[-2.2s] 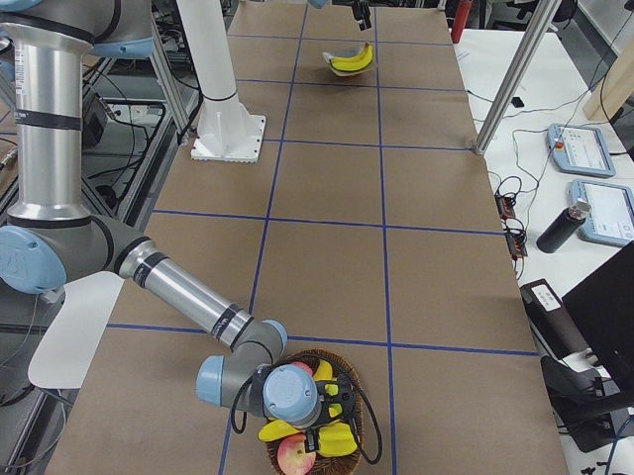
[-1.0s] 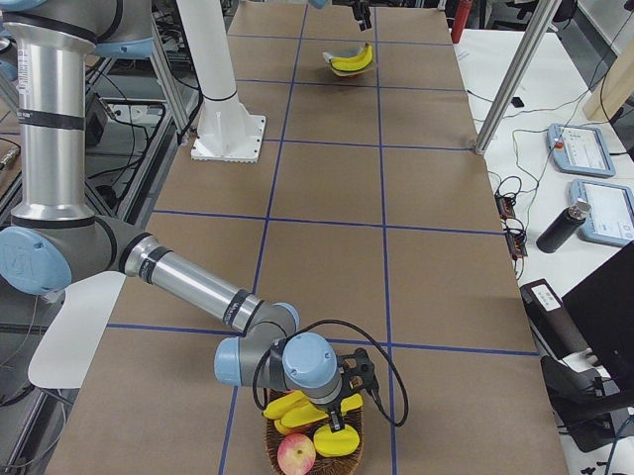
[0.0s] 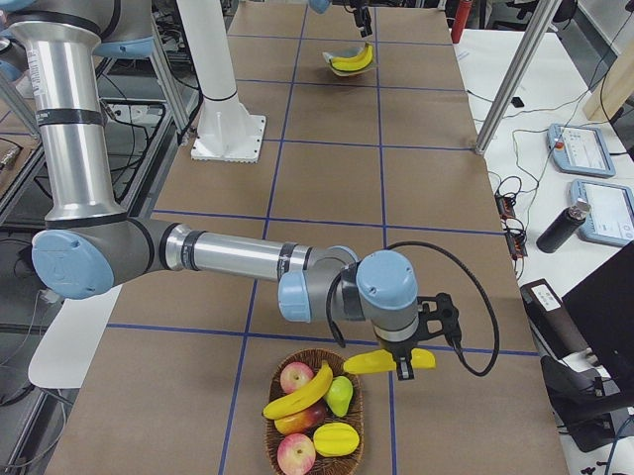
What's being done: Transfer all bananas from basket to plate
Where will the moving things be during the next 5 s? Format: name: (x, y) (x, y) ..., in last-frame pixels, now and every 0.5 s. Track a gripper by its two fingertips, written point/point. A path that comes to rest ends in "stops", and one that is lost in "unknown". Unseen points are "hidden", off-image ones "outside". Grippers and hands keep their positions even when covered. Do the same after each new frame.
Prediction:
straighter yellow banana: (389, 361) (404, 258) (398, 197) (390, 140) (382, 91) (371, 78) (361, 66) (357, 66) (355, 67) hidden hidden
robot's left gripper: (370, 37)/(364, 39) (373, 41)/(368, 42) (368, 59)/(362, 56) (358, 69)/(352, 62) (351, 72)/(343, 63) (349, 71)/(341, 62) (348, 73)/(341, 64) (345, 74)/(342, 70) (343, 75)/(340, 72) (343, 70)/(341, 69) (347, 63)/(344, 64)
robot's right gripper: (402, 348)/(405, 366) (418, 251)/(417, 265) (415, 168)/(412, 180) (400, 117)/(398, 129) (381, 83)/(379, 94) (367, 69)/(365, 80) (361, 60)/(360, 72) (361, 55)/(360, 71) (362, 50)/(361, 77) (375, 89)/(373, 114) (387, 137)/(387, 160)

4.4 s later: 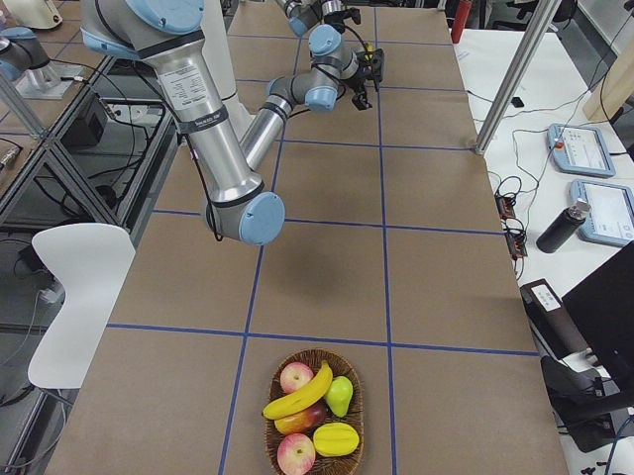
robot's left gripper: (343, 71)/(340, 69) (345, 64)/(343, 65) (351, 61)/(348, 64) (355, 56)/(349, 63) (355, 51)/(346, 60) stops
robot's right gripper: (372, 80)/(370, 106) (385, 126)/(385, 150) (391, 176)/(394, 199) (394, 200)/(401, 225) (395, 237)/(405, 264) (362, 302)/(374, 334) (314, 348)/(326, 386) (289, 371)/(299, 410) (288, 380)/(298, 416) (290, 384)/(299, 418) (294, 381)/(300, 414)

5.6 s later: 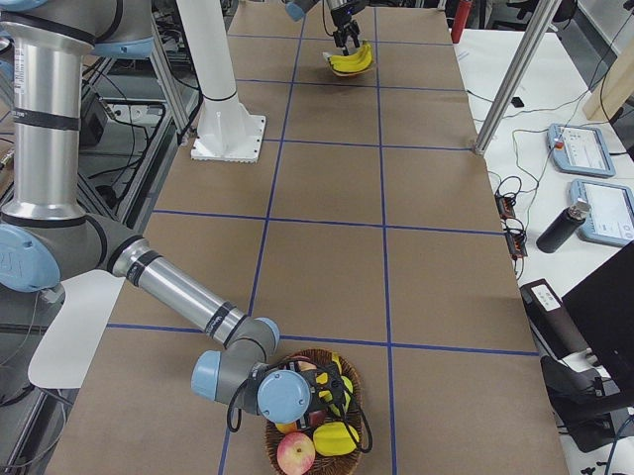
curved yellow banana: (310, 386) (332, 373) (353, 354) (375, 281) (398, 208) (391, 152) (382, 98) (377, 75) (374, 66) (371, 60) (368, 58)
robot's left gripper: (358, 50)/(347, 58) (357, 51)/(347, 58) (358, 52)/(347, 60) (364, 59)/(356, 65) (361, 68)/(355, 68) (355, 67)/(351, 60) (357, 63)/(354, 53) (355, 64)/(352, 54) (344, 69)/(339, 56) (337, 72)/(331, 59) (334, 71)/(329, 60)
robot's right gripper: (301, 383)/(304, 401) (314, 374)/(319, 392) (355, 347)/(360, 365) (384, 272)/(388, 288) (395, 203)/(397, 217) (399, 137)/(399, 151) (374, 90)/(374, 103) (359, 70)/(359, 83) (359, 65)/(359, 78) (357, 61)/(357, 74) (352, 57)/(352, 71)

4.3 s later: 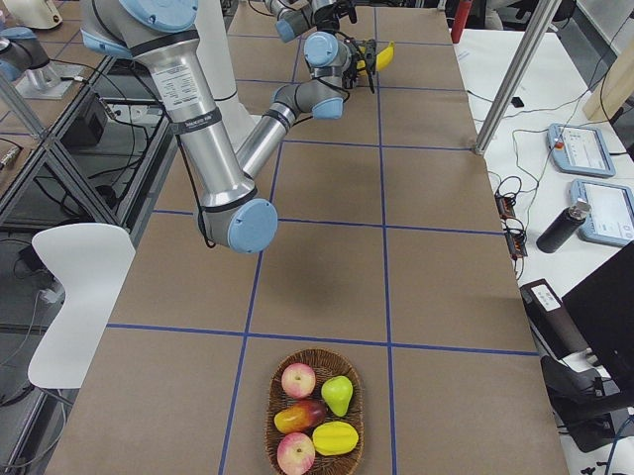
curved yellow banana: (372, 61) (369, 59) (366, 57) (363, 54) hidden hidden hidden hidden (348, 67) stops
robot's left gripper: (339, 71)/(334, 58) (335, 72)/(330, 60) (334, 71)/(329, 60) (332, 70)/(329, 64) (332, 71)/(330, 65) (329, 76)/(327, 72) (328, 78)/(327, 77) (328, 78)/(329, 78) (331, 77)/(333, 78) stops
robot's right gripper: (359, 62)/(358, 76) (354, 59)/(355, 72) (348, 55)/(349, 68) (346, 52)/(347, 66) (345, 42)/(348, 69) (358, 48)/(361, 78) (380, 85)/(380, 113) (397, 129)/(399, 156) (404, 168)/(410, 196) (405, 174)/(411, 202) (406, 174)/(412, 203)

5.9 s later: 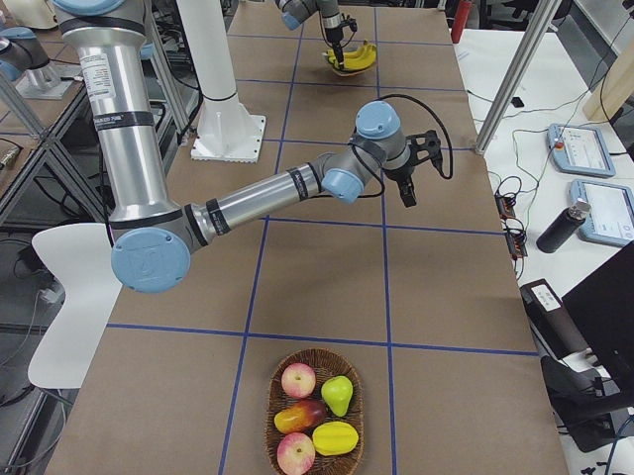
curved yellow banana: (357, 60) (353, 56) (349, 52) stops
robot's left gripper: (341, 69)/(342, 72) (341, 64)/(342, 70) (346, 51)/(348, 56) (361, 27)/(358, 35) outside/(360, 2) outside outside outside outside outside outside
robot's right gripper: (407, 173)/(413, 202) (407, 174)/(413, 202) (409, 175)/(415, 205) (410, 209)/(419, 239) (389, 262)/(401, 295) (348, 303)/(357, 341) (318, 324)/(320, 365) (319, 331)/(320, 372) (326, 326)/(325, 366) (339, 309)/(338, 346) (340, 305)/(340, 342)

